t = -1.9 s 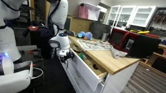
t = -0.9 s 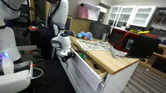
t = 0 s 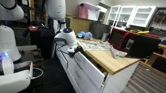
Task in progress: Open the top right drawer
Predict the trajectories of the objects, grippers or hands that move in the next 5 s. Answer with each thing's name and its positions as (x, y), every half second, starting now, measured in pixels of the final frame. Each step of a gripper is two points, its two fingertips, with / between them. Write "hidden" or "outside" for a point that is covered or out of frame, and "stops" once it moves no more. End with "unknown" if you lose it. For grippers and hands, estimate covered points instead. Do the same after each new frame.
white drawer with wooden interior: (90, 67) (90, 67) (90, 67) (90, 67) (87, 67) (86, 68) stops
gripper: (75, 58)/(81, 53) (76, 56)/(83, 51) (78, 56)/(85, 52) (76, 61)/(83, 57) (74, 62)/(81, 59) (73, 61)/(80, 58) (70, 59)/(78, 57) (72, 57)/(79, 54) (72, 56)/(79, 53) (72, 56)/(79, 54) (72, 60)/(79, 59)

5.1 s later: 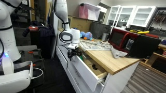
white drawer with wooden interior: (86, 68) (82, 68) (79, 67) stops
gripper: (71, 61)/(78, 59) (66, 61)/(73, 61) (65, 59)/(73, 58) (67, 51)/(74, 47) (66, 48)/(73, 45) (67, 48)/(73, 45) (68, 43)/(70, 40) (66, 37)/(66, 34) (67, 37)/(64, 33) (67, 39)/(63, 35) (65, 40)/(62, 36)

